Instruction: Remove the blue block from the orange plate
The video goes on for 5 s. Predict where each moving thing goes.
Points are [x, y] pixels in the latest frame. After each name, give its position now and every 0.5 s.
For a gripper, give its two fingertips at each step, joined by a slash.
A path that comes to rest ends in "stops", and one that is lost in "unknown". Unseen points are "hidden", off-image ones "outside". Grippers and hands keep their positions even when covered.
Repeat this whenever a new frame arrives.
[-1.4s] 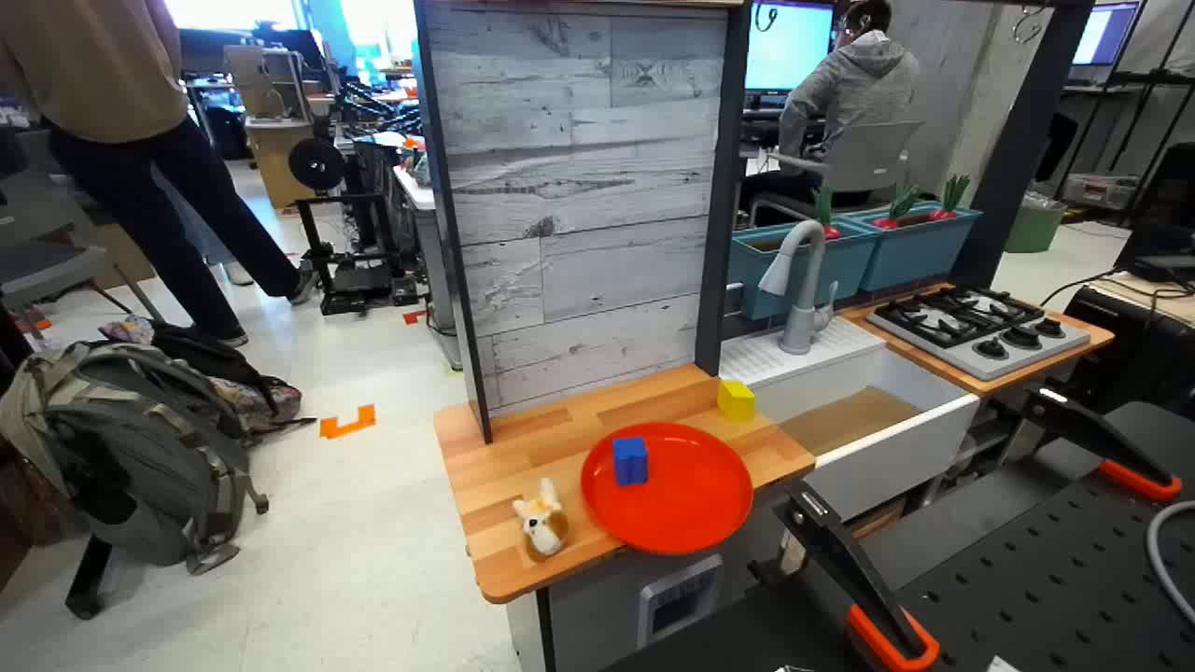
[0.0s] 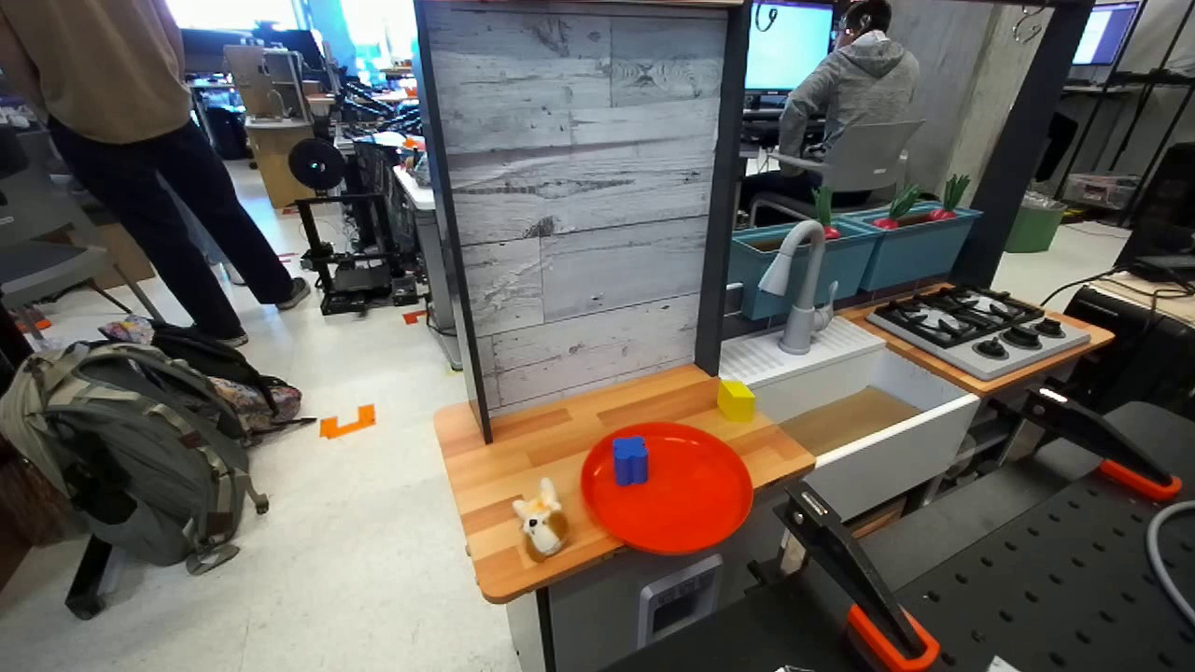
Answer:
blue block: [631, 459] [631, 459] [631, 459] [631, 459] [631, 459] [629, 459] [623, 447] [625, 386] [655, 343] [682, 350] [683, 373]
gripper: outside [931, 94]/[792, 62] [825, 276]/[719, 264] [756, 376]/[671, 369] [705, 434]/[628, 429] [662, 466]/[601, 464] [639, 461]/[606, 460] [631, 398]/[599, 395] [670, 346]/[639, 340] [709, 371]/[679, 366] [708, 405]/[679, 400]

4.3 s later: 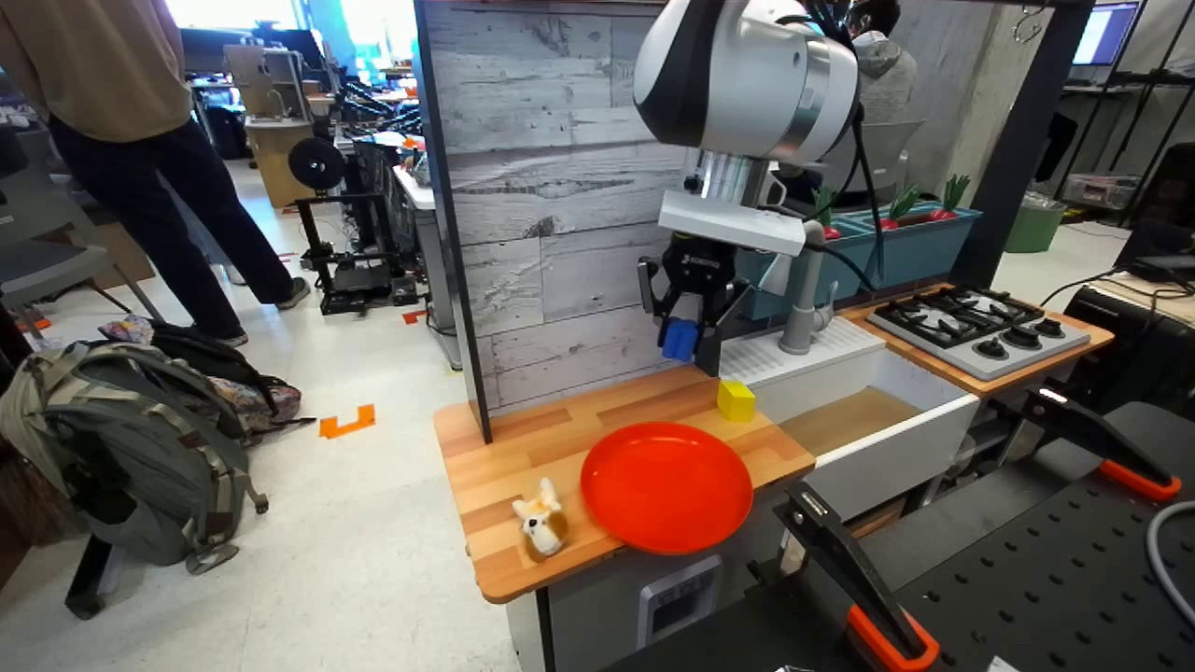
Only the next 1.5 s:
blue block: [682, 340] [683, 363] [684, 386] [685, 407]
gripper: [694, 353]/[664, 347] [711, 391]/[682, 386] [703, 416]/[675, 411] [707, 416]/[656, 408]

